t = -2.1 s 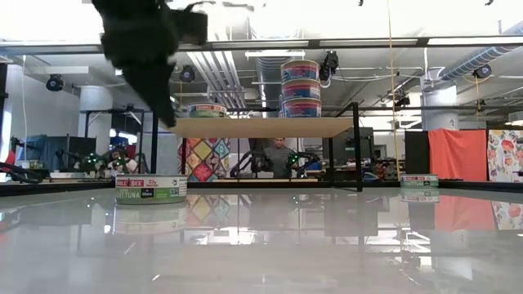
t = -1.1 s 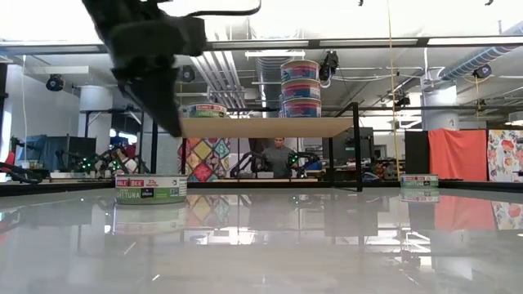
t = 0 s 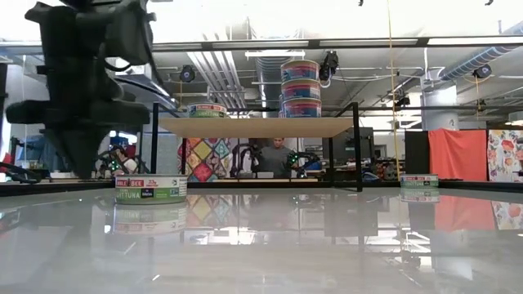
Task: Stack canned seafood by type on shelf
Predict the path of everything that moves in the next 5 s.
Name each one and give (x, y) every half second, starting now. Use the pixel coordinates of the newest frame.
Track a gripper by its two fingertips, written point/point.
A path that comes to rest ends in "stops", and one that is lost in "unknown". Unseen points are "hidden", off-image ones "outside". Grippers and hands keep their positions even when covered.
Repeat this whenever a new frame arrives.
green Bumble Bee tuna can: (151, 189) (173, 189) (188, 189) (195, 190) (207, 191) (218, 191) stops
robot's left gripper: (83, 178)/(83, 178) (148, 183)/(148, 183) (177, 150)/(177, 150) (166, 196)/(166, 196) (161, 166)/(161, 166) (133, 91)/(133, 91) (134, 133)/(134, 133) (143, 171)/(143, 171) (150, 167)/(133, 173) (176, 162)/(154, 169) (208, 160)/(195, 164)
robot's right gripper: outside outside outside outside outside (399, 3)/(364, 10) (275, 112)/(274, 118) (278, 156)/(277, 154) (278, 159)/(280, 159) (280, 167)/(280, 166) (280, 190)/(278, 184)

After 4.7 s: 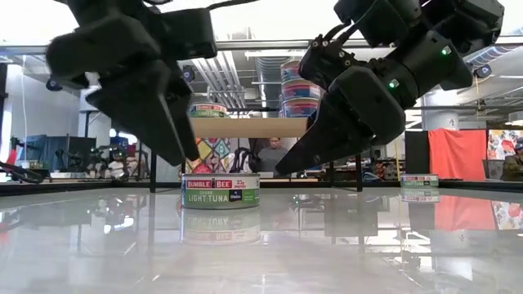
green Bumble Bee tuna can: (221, 191) (221, 191) (221, 191) (210, 191) (204, 191) (197, 191) (194, 191) (194, 191) (194, 191) (199, 191) (208, 191)
robot's left gripper: (194, 159)/(176, 164) (215, 162)/(202, 167) (223, 163)/(207, 164) (223, 166)/(207, 166) (216, 171)/(199, 173) (222, 171)/(204, 171) (203, 172)/(188, 168) (196, 170)/(179, 168) (151, 172)/(122, 170) (156, 206)/(136, 207) (180, 211)/(171, 224)
robot's right gripper: (280, 168)/(280, 167) (277, 198)/(276, 190) (256, 187)/(261, 182) (225, 202)/(234, 189) (222, 202)/(232, 189) (223, 204)/(234, 191) (224, 205)/(235, 192) (225, 206)/(235, 192) (225, 206)/(235, 192) (247, 195)/(252, 181) (242, 202)/(250, 189)

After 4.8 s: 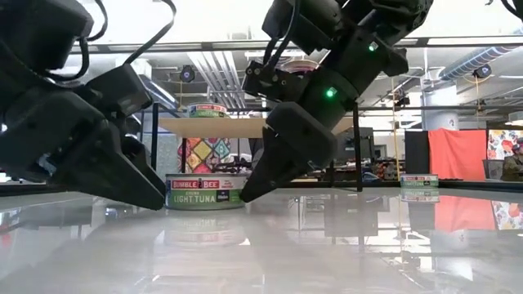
green Bumble Bee tuna can: (206, 191) (211, 191) (209, 191) (203, 191) (208, 191) (212, 191) (203, 189) (195, 187) stops
robot's left gripper: (173, 208)/(160, 214) (164, 210)/(145, 222) (171, 202)/(146, 221) (181, 198)/(154, 220) (194, 192)/(167, 215) (189, 195)/(163, 217) (200, 189)/(172, 217) (198, 197)/(176, 208) (197, 191)/(175, 196) (200, 204)/(181, 208) (196, 206)/(175, 212)
robot's right gripper: (245, 195)/(252, 181) (261, 200)/(265, 184) (259, 194)/(264, 180) (246, 187)/(256, 177) (244, 186)/(254, 177) (263, 190)/(268, 177) (244, 189)/(251, 176) (232, 182)/(242, 169) (230, 189)/(240, 175) (228, 185)/(240, 171) (265, 171)/(265, 160)

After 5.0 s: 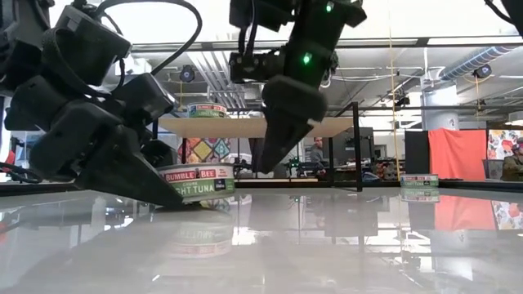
green Bumble Bee tuna can: (195, 183) (182, 126) (183, 66) (198, 62) (208, 88) (214, 104) stops
robot's left gripper: (196, 206)/(175, 212) (190, 156)/(169, 146) (188, 58)/(170, 39) (198, 79)/(201, 74) (215, 105)/(218, 101) (210, 111)/(214, 109) (208, 114)/(212, 112) (208, 115)/(212, 113) (208, 115)/(213, 112) stops
robot's right gripper: (265, 171)/(265, 160) (283, 120)/(278, 115) (310, 93)/(305, 91) (330, 101)/(319, 95) (347, 145)/(333, 128) (346, 145)/(333, 128) (299, 117)/(296, 104) (224, 41)/(236, 30) (222, 64)/(228, 60) (214, 89)/(215, 88) (210, 93)/(211, 93)

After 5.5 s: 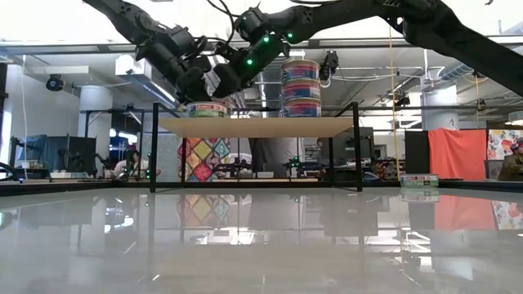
robot's right gripper: (211, 99)/(212, 99) (212, 100)/(213, 100) (211, 99)/(211, 99) (206, 86)/(207, 86) stops

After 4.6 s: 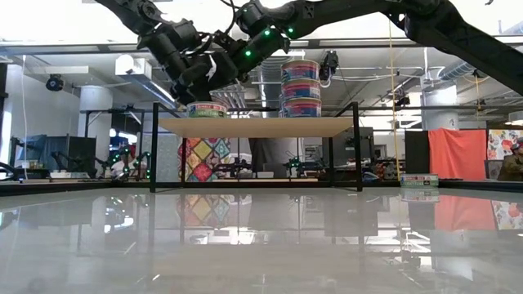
robot's left gripper: (204, 113)/(213, 109) (208, 112)/(216, 105) (208, 112)/(215, 105) (208, 112)/(215, 105) (206, 115)/(213, 108) (204, 117)/(213, 111) (202, 117)/(210, 111) (207, 115)/(214, 110) (207, 115)/(214, 110) (209, 103)/(215, 96) (201, 96)/(209, 88)
robot's right gripper: (204, 87)/(204, 87) (204, 88)/(205, 88) (204, 88)/(205, 88) (204, 88)/(205, 88) (204, 88)/(205, 88) (204, 88)/(205, 88) (205, 89)/(205, 89) (207, 97)/(207, 97) (211, 100)/(211, 100) (209, 97)/(210, 97) (207, 94)/(208, 93)

